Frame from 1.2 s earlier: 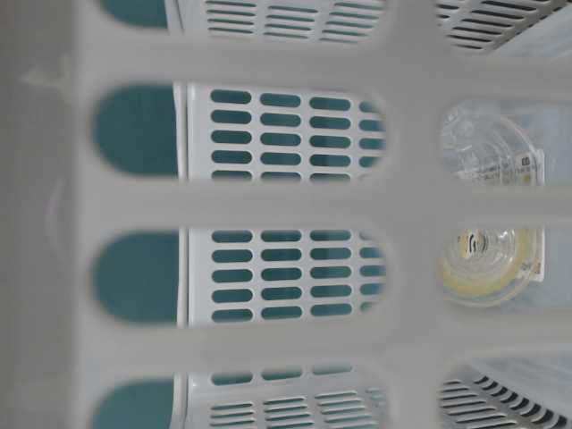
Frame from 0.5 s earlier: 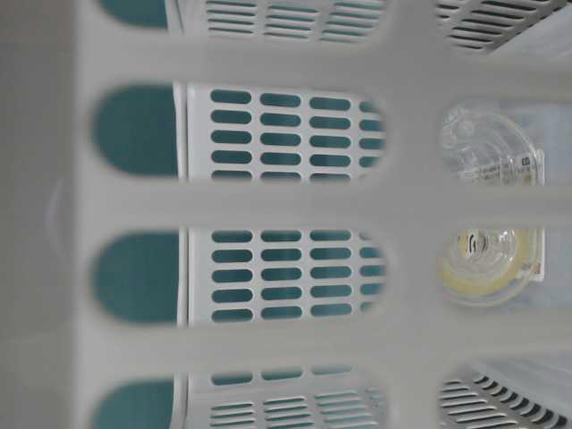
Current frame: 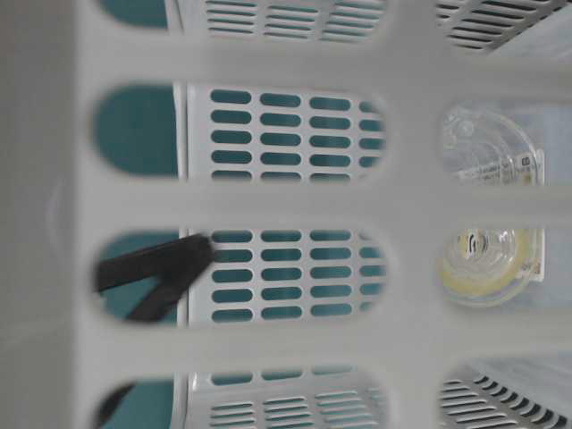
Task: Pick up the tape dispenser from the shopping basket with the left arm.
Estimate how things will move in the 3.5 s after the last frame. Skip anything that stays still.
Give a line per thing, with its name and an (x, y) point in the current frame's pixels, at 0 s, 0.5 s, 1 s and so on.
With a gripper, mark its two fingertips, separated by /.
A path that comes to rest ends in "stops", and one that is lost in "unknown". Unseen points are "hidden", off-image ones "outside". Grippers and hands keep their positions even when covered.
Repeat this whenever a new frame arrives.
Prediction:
clear tape dispenser: (479, 206) (479, 206) (362, 199) (125, 188) (43, 187) (55, 189) (62, 191) (70, 194)
black robot gripper: (213, 252)/(204, 238) (415, 247)/(407, 232) (415, 246)/(406, 232) (164, 237)/(155, 230) (81, 232)/(74, 225) (92, 232)/(85, 224) (99, 230)/(91, 223) (106, 229)/(99, 222)

